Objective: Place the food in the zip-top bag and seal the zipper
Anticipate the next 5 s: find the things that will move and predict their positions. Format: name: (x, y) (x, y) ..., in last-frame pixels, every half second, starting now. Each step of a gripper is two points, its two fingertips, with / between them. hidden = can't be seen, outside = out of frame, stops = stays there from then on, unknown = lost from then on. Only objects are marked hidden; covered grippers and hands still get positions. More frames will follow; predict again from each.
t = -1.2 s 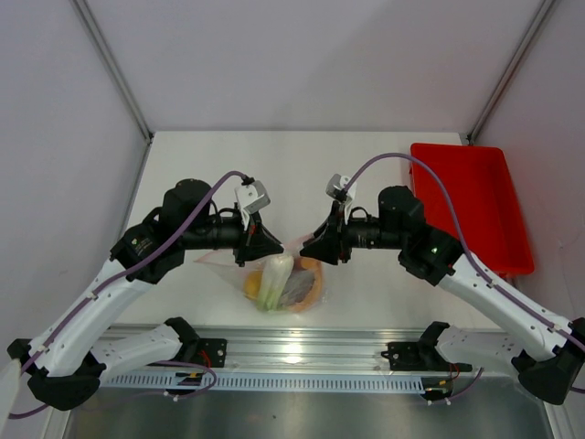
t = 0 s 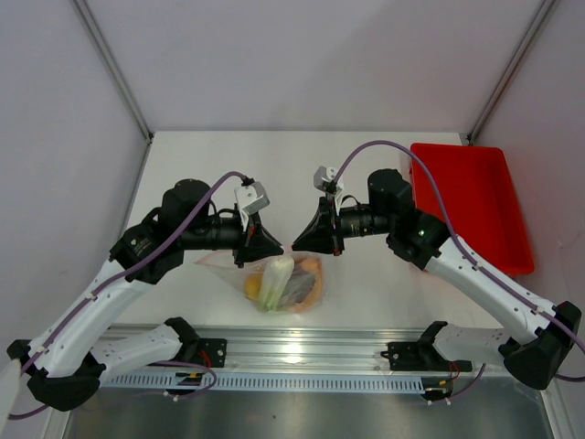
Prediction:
clear zip-top bag with food: (275, 278) (274, 276) (272, 278) (271, 280) (272, 280) (272, 281) (270, 288) (269, 277) (269, 251) (277, 226) (283, 219)
robot's left gripper: (283, 250)/(283, 250) (276, 247)/(276, 247) (256, 254)/(256, 254) (232, 268)/(232, 269) (220, 277)/(221, 278) (209, 278)/(218, 288) (189, 258)/(217, 281) (168, 249)/(200, 268) (172, 245)/(202, 266) (170, 249)/(200, 270) (187, 256)/(213, 277)
robot's right gripper: (292, 246)/(292, 246) (294, 240)/(294, 240) (300, 238)/(300, 238) (303, 238)/(303, 238) (305, 237)/(305, 237) (306, 235)/(306, 235) (304, 246)/(304, 246) (302, 248)/(302, 248) (295, 201)/(295, 201) (303, 172)/(303, 172) (311, 173)/(311, 173)

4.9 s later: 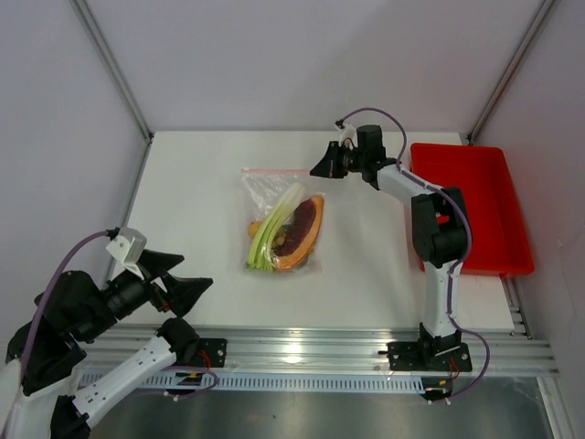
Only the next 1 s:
robot's left gripper: (185, 256)/(212, 276) (192, 261)/(216, 280) (209, 265)/(232, 280)
robot's right gripper: (311, 174)/(311, 174) (309, 168)/(316, 169) (330, 172)/(356, 177)

